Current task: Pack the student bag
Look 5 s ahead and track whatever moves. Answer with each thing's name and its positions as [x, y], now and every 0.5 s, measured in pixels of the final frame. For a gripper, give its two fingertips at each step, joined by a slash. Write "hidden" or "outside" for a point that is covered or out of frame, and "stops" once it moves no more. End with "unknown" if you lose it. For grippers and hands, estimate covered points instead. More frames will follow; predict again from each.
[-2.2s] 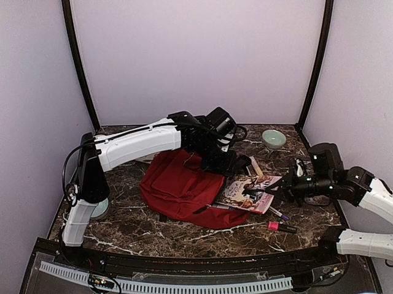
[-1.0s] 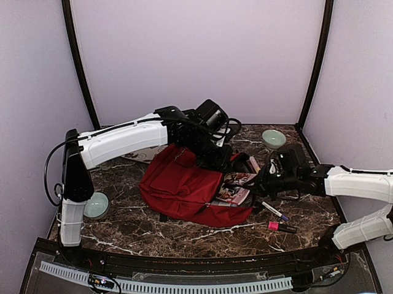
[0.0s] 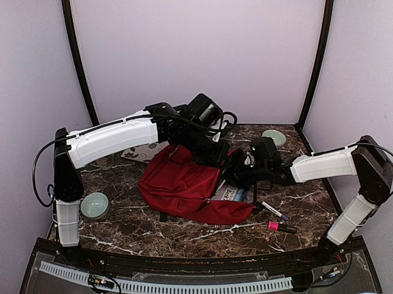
red backpack: [193, 185] [193, 184] [194, 186] [196, 190] [197, 190] [198, 189] [198, 189] [198, 189] [199, 189] [200, 187] [200, 191]
pink illustrated book: [211, 183] [213, 184] [215, 187] [216, 191] hidden hidden hidden hidden hidden hidden hidden
robot's left gripper: [228, 167]/[229, 167] [226, 163]/[227, 163] [227, 165]/[228, 165] [220, 172]/[223, 172] [204, 166]/[219, 167] [174, 186]/[186, 193] [189, 191]/[201, 192] [197, 215]/[210, 216] [206, 223]/[207, 223] [212, 209]/[212, 209] [203, 210]/[203, 211]
robot's right gripper: [220, 177]/[221, 178] [222, 172]/[229, 181] [240, 174]/[250, 185] [257, 179]/[268, 188] [256, 180]/[265, 188] [238, 192]/[250, 192] [243, 159]/[253, 161] [251, 181]/[258, 184] [254, 181]/[261, 184] [248, 179]/[254, 180] [226, 185]/[233, 187]

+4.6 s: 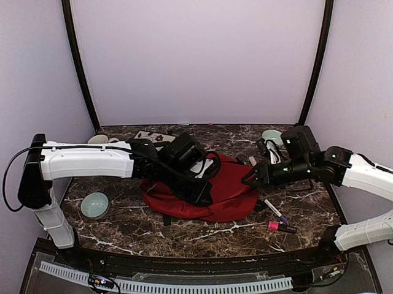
red backpack: [200, 187] [199, 192] [199, 194] [198, 194] [197, 194] [196, 194] [197, 194] [197, 193] [197, 192] [197, 191] [198, 189]
robot's left gripper: [211, 204]/[211, 204] [200, 210]/[200, 210] [197, 207]/[198, 208] [202, 211]/[207, 214] [197, 225]/[202, 228] [201, 227]/[201, 227] [207, 211]/[207, 211] [203, 211]/[203, 211] [206, 199]/[207, 199] [216, 193]/[216, 193] [219, 184]/[219, 184]
robot's right gripper: [242, 181]/[248, 183] [222, 189]/[229, 192] [204, 200]/[213, 201] [220, 190]/[231, 193] [231, 189]/[242, 192] [236, 192]/[247, 194] [231, 186]/[241, 186] [224, 194]/[232, 192] [221, 197]/[227, 192] [213, 195]/[219, 191] [211, 196]/[216, 192]

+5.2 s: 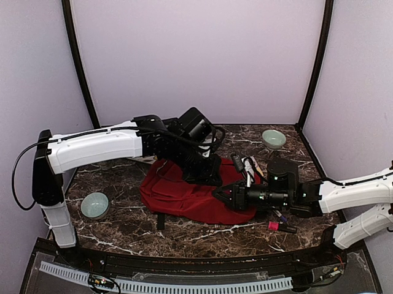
red backpack: [198, 188] [199, 187] [199, 188] [199, 189] [200, 189] [202, 188] [205, 187] [205, 187] [207, 187] [208, 186] [210, 187]
robot's left gripper: [221, 184]/[221, 184] [221, 183]/[221, 183] [223, 183]/[227, 182] [196, 167]/[220, 170] [157, 168]/[176, 185] [166, 195]/[172, 215] [181, 201]/[182, 220] [206, 197]/[206, 210] [215, 205]/[215, 206] [195, 205]/[195, 206] [189, 201]/[190, 206]
robot's right gripper: [212, 194]/[215, 191] [215, 190]/[215, 190] [216, 193]/[216, 193] [216, 196]/[216, 196] [219, 200]/[219, 200] [229, 192]/[229, 192] [229, 191]/[229, 191] [228, 190]/[228, 190] [232, 189]/[232, 189] [240, 190]/[240, 190] [246, 192]/[246, 192]

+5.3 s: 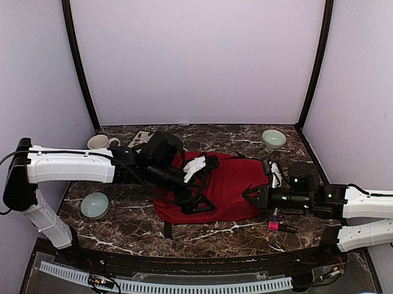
red backpack: [211, 188] [211, 188] [213, 189] [211, 190] [206, 191] [201, 193] [198, 197] stops
robot's left gripper: [207, 187]/[214, 209] [228, 200]/[232, 216] [234, 206]/[234, 207] [228, 204]/[228, 205] [214, 202]/[214, 203] [190, 195]/[194, 205] [164, 169]/[182, 184] [188, 200]/[201, 214] [210, 208]/[217, 217] [212, 219]/[212, 220] [201, 213]/[201, 213]
robot's right gripper: [243, 194]/[244, 194] [244, 194]/[244, 194] [252, 191]/[252, 191] [250, 189]/[250, 189] [252, 190]/[252, 190] [239, 196]/[239, 196] [222, 198]/[222, 198] [225, 197]/[225, 197] [226, 197]/[226, 197] [231, 198]/[231, 198] [237, 195]/[237, 195]

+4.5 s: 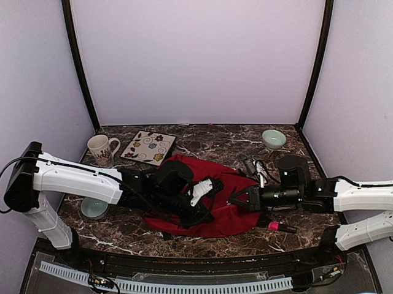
red backpack: [200, 197] [197, 197] [194, 198] [193, 199] [193, 199] [190, 198] [178, 199] stops
robot's left gripper: [212, 219]/[213, 220] [201, 213]/[202, 213] [188, 216]/[189, 217] [184, 221]/[184, 222] [185, 207]/[195, 220] [180, 199]/[194, 218] [165, 191]/[178, 214] [171, 186]/[186, 208] [178, 176]/[195, 196] [179, 171]/[193, 192] [182, 196]/[192, 212]
robot's right gripper: [230, 198]/[230, 198] [238, 194]/[238, 194] [242, 192]/[242, 192] [240, 196]/[240, 196] [229, 191]/[229, 191] [218, 191]/[218, 191] [186, 197]/[186, 197] [199, 195]/[199, 195] stops

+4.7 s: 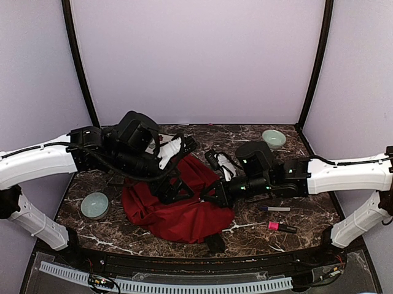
red backpack: [178, 198] [178, 197] [179, 195] [183, 194] [193, 192] [198, 191] [190, 194] stops
robot's left gripper: [180, 175]/[193, 196] [185, 200]/[193, 212] [187, 202]/[188, 203] [188, 199]/[188, 199] [217, 187]/[217, 188] [207, 190]/[208, 191] [178, 200]/[181, 205] [189, 196]/[200, 211] [212, 207]/[213, 207] [200, 201]/[200, 202] [198, 207]/[199, 208]
robot's right gripper: [202, 195]/[202, 195] [202, 195]/[202, 195] [214, 188]/[214, 188] [231, 183]/[231, 183] [257, 185]/[257, 185] [246, 193]/[246, 192] [219, 197]/[219, 197] [219, 198]/[219, 198] [228, 197]/[228, 197] [244, 190]/[244, 190] [249, 193]/[249, 193]

